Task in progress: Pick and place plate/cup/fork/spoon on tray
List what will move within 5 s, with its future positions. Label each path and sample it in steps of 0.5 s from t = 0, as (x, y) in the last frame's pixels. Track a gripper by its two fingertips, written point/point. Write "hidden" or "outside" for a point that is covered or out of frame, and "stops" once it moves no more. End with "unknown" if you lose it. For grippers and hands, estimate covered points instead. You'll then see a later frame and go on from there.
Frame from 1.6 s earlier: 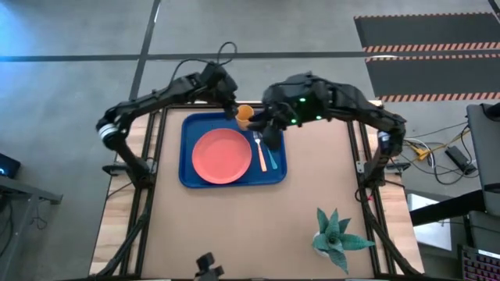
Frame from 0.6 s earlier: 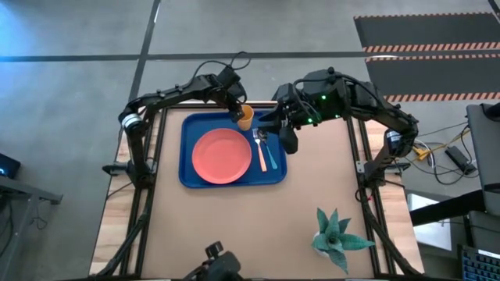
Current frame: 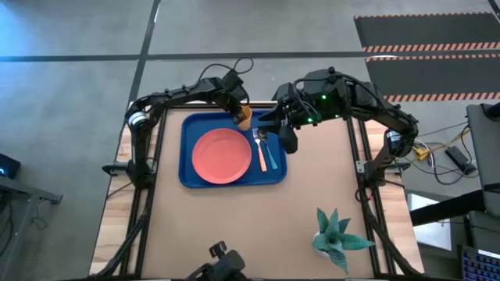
orange cup: (243, 118) (221, 113) (202, 115) (194, 123) stops
robot's left gripper: (239, 107)/(241, 110) (232, 97)/(232, 97) (195, 104)/(195, 104) (191, 112)/(191, 112) (193, 116)/(193, 116) (195, 116)/(195, 116) (194, 114)/(195, 116) (190, 98)/(193, 101) (166, 92)/(170, 95) (156, 95)/(160, 98) (159, 95)/(163, 98)
robot's right gripper: (258, 125)/(259, 119) (262, 125)/(264, 119) (250, 133)/(251, 130) (244, 140)/(245, 139) (244, 140)/(244, 139) (244, 140)/(244, 139) (244, 140)/(244, 139) (247, 144)/(247, 144) (243, 170)/(243, 169) (239, 171)/(239, 171) (234, 165)/(234, 165)

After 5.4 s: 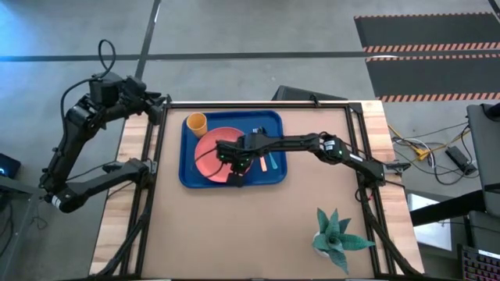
robot's left gripper: (160, 95)/(163, 98) (160, 95)/(163, 98) (160, 95)/(163, 98) (160, 95)/(163, 98) (160, 97)/(163, 100) (160, 97)/(163, 99) (160, 97)/(164, 99) (161, 97)/(165, 99) (161, 97)/(165, 99) (174, 114)/(174, 115) (197, 146)/(197, 146)
robot's right gripper: (236, 168)/(237, 168) (237, 171)/(237, 171) (237, 174)/(237, 174) (236, 178)/(236, 177) (230, 175)/(230, 175) (236, 174)/(236, 173) (236, 179)/(236, 179) (228, 174)/(229, 174) (223, 171)/(223, 171) (229, 146)/(229, 146) (238, 122)/(238, 122)

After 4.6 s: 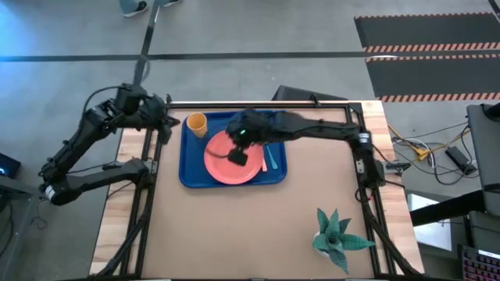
robot's left gripper: (178, 121)/(178, 121) (200, 151)/(200, 151) (216, 159)/(216, 159) (216, 165)/(216, 165) (214, 165)/(214, 165) (208, 163)/(208, 163) (211, 150)/(211, 150) (207, 145)/(207, 145) (204, 141)/(204, 141) stops
robot's right gripper: (231, 137)/(231, 137) (238, 124)/(238, 124) (238, 129)/(238, 129) (238, 128)/(238, 128) (238, 128)/(238, 128) (238, 128)/(238, 128) (249, 132)/(249, 132) (265, 148)/(265, 148) (262, 133)/(262, 133) (254, 130)/(254, 130) (256, 138)/(256, 138)

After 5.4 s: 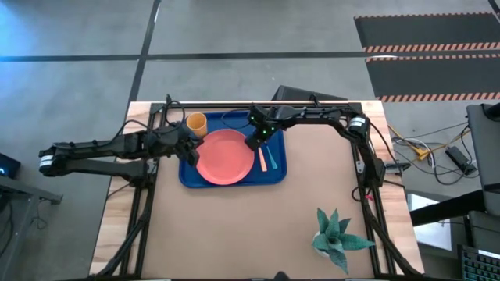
robot's left gripper: (202, 139)/(202, 139) (202, 139)/(202, 139) (202, 139)/(202, 139) (202, 140)/(202, 140) (201, 141)/(201, 141) (201, 141)/(201, 141) (200, 138)/(200, 138) (170, 122)/(170, 122) (166, 126)/(166, 126) (182, 127)/(182, 127) (177, 126)/(177, 126)
robot's right gripper: (256, 137)/(256, 137) (256, 134)/(256, 134) (256, 135)/(256, 135) (258, 135)/(258, 135) (259, 133)/(259, 133) (254, 130)/(254, 130) (240, 116)/(240, 116) (231, 106)/(231, 106) (237, 123)/(237, 123) (263, 149)/(263, 149) (276, 170)/(276, 170)

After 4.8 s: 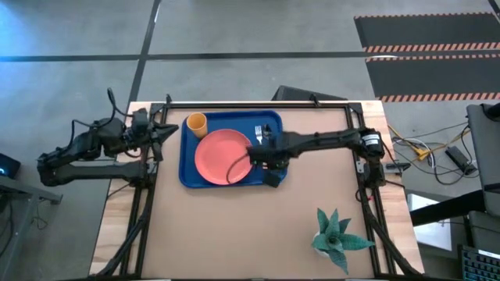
orange cup: (197, 125) (197, 125) (197, 125) (198, 126) (202, 132) (210, 145) stops
pink plate: (224, 157) (224, 157) (224, 157) (224, 158) (227, 166) (236, 180) stops
fork with peach handle: (261, 148) (261, 148) (261, 148) (261, 149) (265, 158) (274, 173) stops
spoon with teal handle: (270, 146) (270, 146) (270, 146) (270, 147) (273, 157) (283, 172) (284, 176) stops
blue tray: (233, 149) (233, 149) (233, 149) (232, 150) (235, 158) (244, 172) stops
robot's left gripper: (180, 127)/(180, 127) (175, 126)/(175, 126) (175, 127)/(175, 127) (175, 127)/(175, 127) (175, 127)/(175, 127) (176, 127)/(176, 127) (177, 129)/(177, 129) (193, 163)/(193, 163) (195, 186)/(195, 186) (197, 189)/(197, 189) (198, 195)/(198, 195)
robot's right gripper: (276, 165)/(276, 165) (271, 174)/(271, 174) (268, 177)/(268, 177) (268, 181)/(268, 181) (271, 194)/(271, 194) (280, 210)/(280, 210) (283, 211)/(283, 210) (279, 172)/(279, 172) (291, 152)/(291, 152) stops

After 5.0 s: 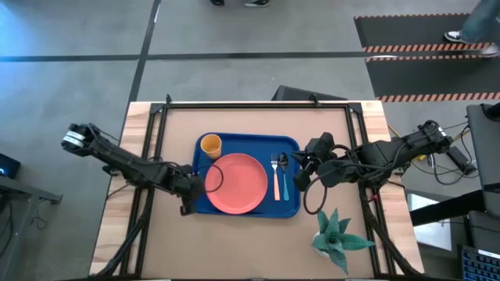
orange cup: (211, 147) (211, 147) (211, 147) (210, 153) (210, 156) stops
pink plate: (237, 183) (237, 183) (237, 183) (239, 189) (240, 192) stops
blue tray: (245, 175) (245, 175) (245, 175) (247, 180) (248, 182) stops
robot's left gripper: (198, 195)/(198, 195) (197, 201)/(197, 201) (203, 207)/(203, 207) (207, 217)/(207, 217) (211, 221)/(211, 221) (186, 182)/(186, 182) (186, 164)/(186, 164) (182, 162)/(182, 162) (177, 157)/(177, 157) stops
robot's right gripper: (290, 154)/(290, 154) (290, 154)/(290, 154) (290, 156)/(290, 156) (290, 157)/(290, 157) (289, 162)/(289, 161) (289, 155)/(289, 154) (277, 155)/(277, 155) (255, 141)/(255, 141) (267, 130)/(267, 129) (271, 136)/(271, 136) (274, 139)/(274, 139)

